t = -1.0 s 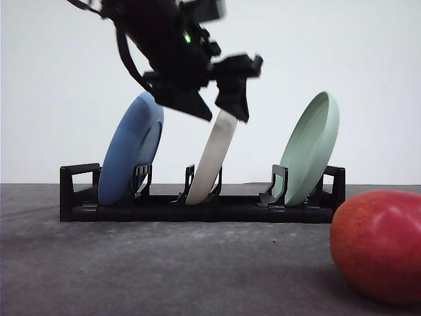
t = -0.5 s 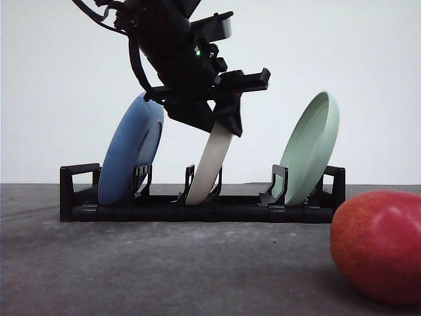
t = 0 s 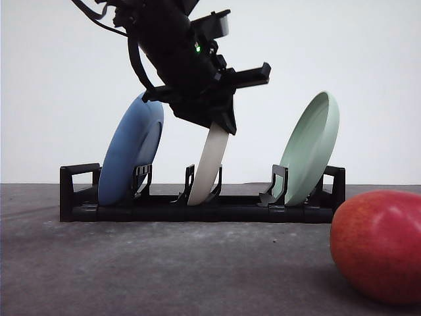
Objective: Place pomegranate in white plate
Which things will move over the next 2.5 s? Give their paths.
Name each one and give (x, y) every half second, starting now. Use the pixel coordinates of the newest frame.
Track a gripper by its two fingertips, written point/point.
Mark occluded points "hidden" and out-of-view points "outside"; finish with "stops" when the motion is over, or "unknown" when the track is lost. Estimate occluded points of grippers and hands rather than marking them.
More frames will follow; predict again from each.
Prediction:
white plate: (210, 154) (212, 99) (183, 63) (141, 80) (126, 169) (151, 237)
robot's left gripper: (236, 136)/(237, 136) (236, 68)/(237, 67) outside (174, 16)/(175, 16) (138, 173)/(138, 173) (125, 255)/(114, 287)

